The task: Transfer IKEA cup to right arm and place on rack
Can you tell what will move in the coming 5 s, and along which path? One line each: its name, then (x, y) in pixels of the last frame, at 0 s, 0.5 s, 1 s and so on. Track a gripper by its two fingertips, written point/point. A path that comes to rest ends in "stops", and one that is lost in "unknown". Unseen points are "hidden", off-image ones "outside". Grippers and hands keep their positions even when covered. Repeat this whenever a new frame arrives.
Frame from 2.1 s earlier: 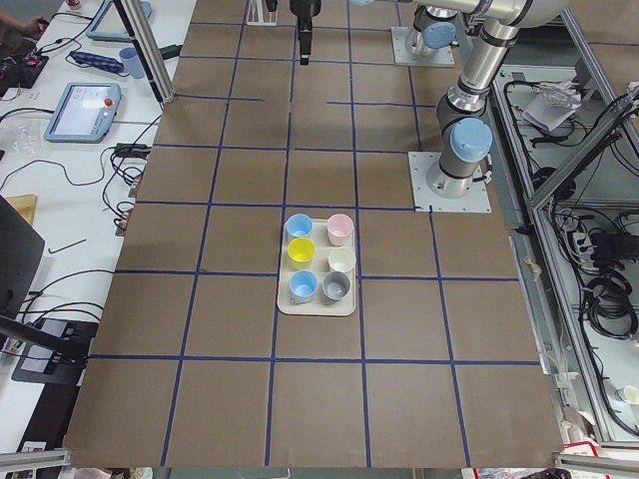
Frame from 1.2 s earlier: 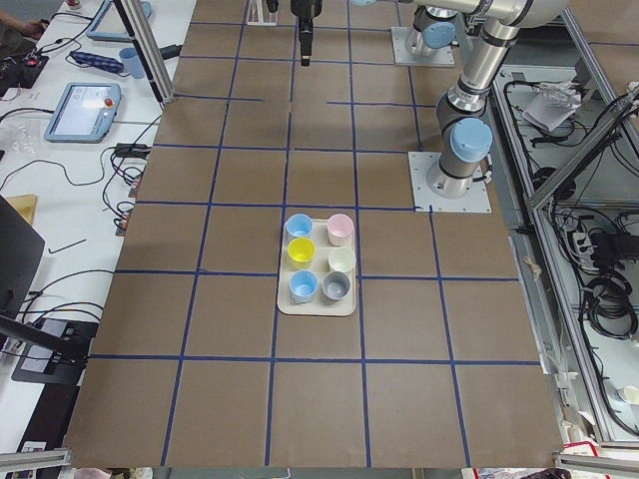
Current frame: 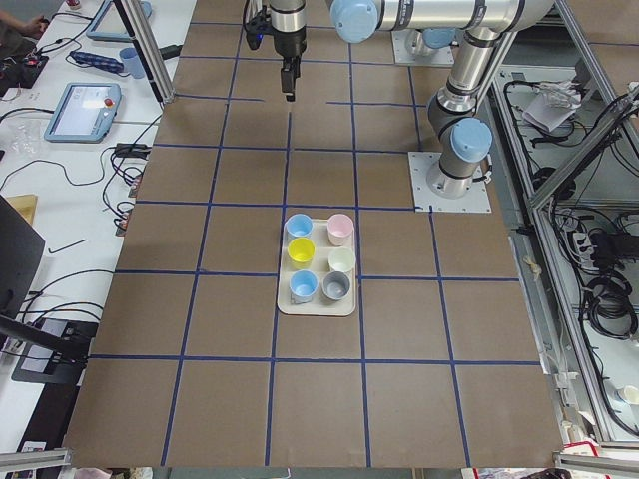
light blue cup: (299, 228) (299, 228) (299, 228) (299, 228) (299, 228) (298, 227) (298, 227) (296, 219) (292, 201) (289, 157) (288, 84)
robot's left gripper: (289, 113)/(294, 90) (272, 173)/(283, 148) (270, 218)/(282, 192) (274, 237)/(291, 214) (278, 248)/(295, 226) (284, 248)/(299, 227) (288, 246)/(297, 233) (291, 238)/(292, 237) (284, 229)/(285, 228) (288, 162)/(288, 161) (288, 78)/(288, 77)

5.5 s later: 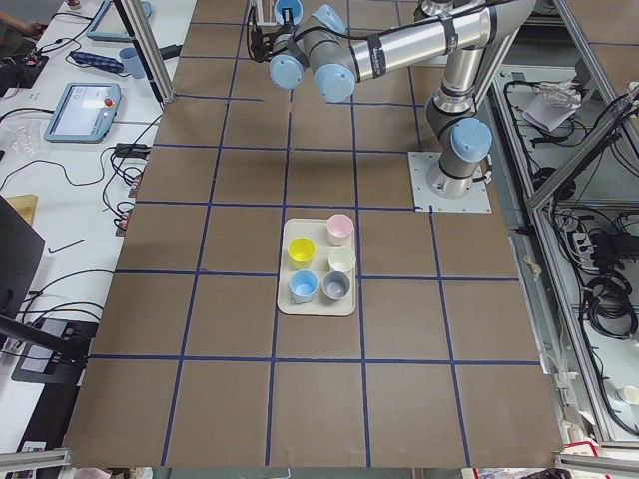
robot's left gripper: (290, 21)/(290, 20) outside outside outside stops

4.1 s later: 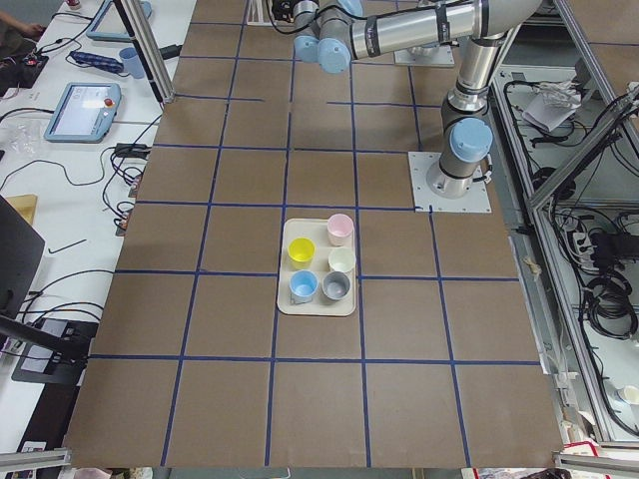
robot's left gripper: outside outside outside outside outside outside outside outside (289, 24)/outside (275, 82)/(276, 57) (281, 81)/(286, 62)

